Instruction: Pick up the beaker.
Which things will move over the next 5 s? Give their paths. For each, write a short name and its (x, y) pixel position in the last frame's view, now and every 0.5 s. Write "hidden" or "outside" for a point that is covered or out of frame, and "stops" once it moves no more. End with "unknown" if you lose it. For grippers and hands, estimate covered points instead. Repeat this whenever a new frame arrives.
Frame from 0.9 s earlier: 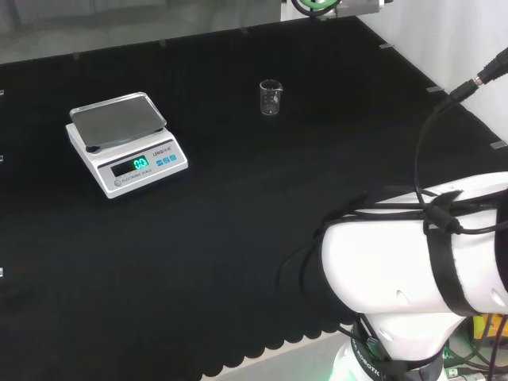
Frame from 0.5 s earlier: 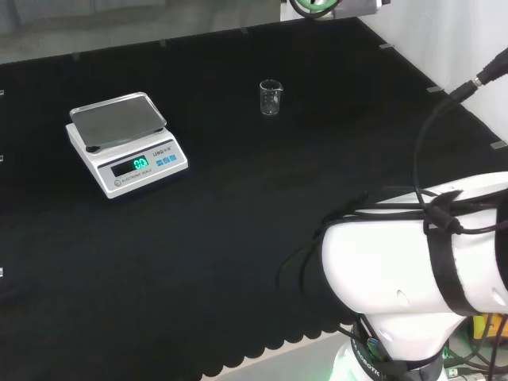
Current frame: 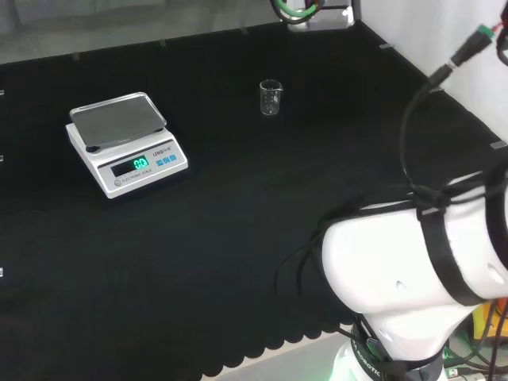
robot's hand: outside outside outside (223, 3) (245, 26) (254, 49) (255, 63) (261, 76) (262, 84) (261, 88) (262, 93)

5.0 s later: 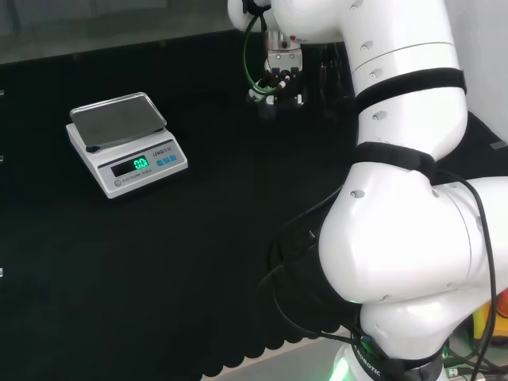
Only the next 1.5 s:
small clear glass beaker: (268, 102) (268, 100) (272, 91) (273, 75)
robot's hand: (262, 93) (263, 95) (268, 85) (269, 63)

